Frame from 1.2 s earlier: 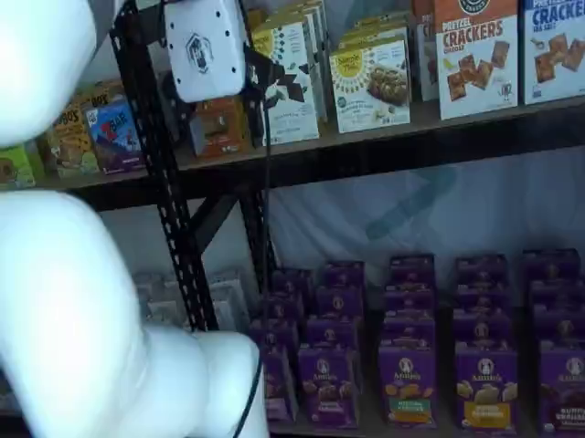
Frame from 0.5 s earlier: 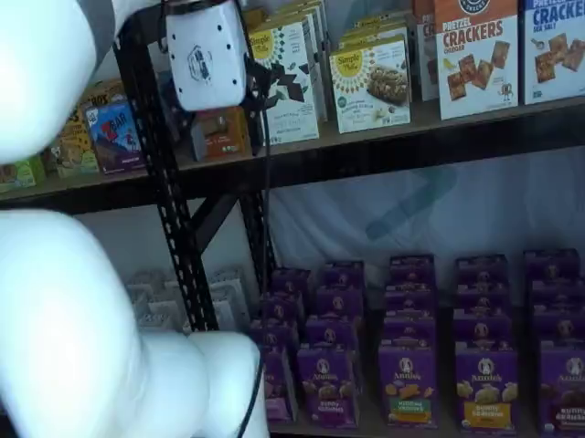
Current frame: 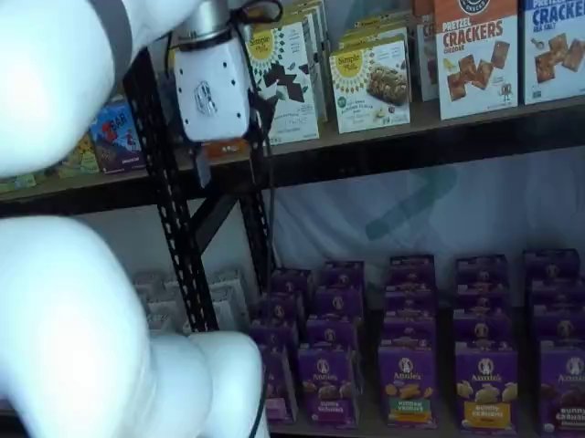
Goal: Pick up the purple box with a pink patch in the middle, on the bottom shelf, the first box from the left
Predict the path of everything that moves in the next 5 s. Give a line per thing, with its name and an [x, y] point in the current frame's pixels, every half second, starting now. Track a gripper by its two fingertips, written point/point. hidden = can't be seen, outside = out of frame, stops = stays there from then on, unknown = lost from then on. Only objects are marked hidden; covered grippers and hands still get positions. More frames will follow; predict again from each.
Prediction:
gripper: [207, 180]/[257, 178] [218, 220]/[266, 219] [231, 262]/[276, 263] [236, 296]/[279, 297] [242, 328]/[282, 330] [245, 351]/[284, 354] [248, 368]/[286, 371] [246, 384]/[283, 387] [243, 394]/[279, 398] [246, 393]/[280, 395] [250, 381]/[282, 383]

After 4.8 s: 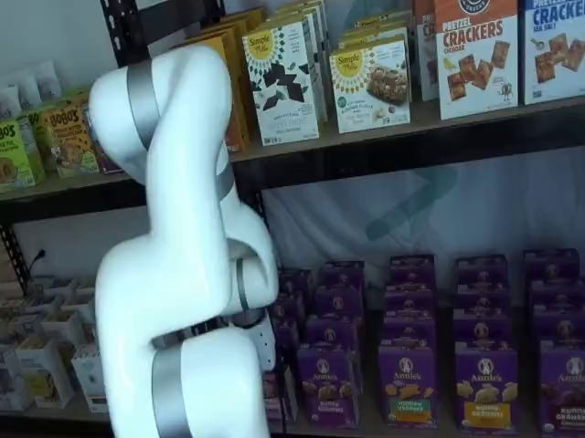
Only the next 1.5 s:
gripper: [248, 385]/[281, 387] [255, 379]/[286, 380] [258, 371]/[289, 372] [259, 360]/[289, 361]

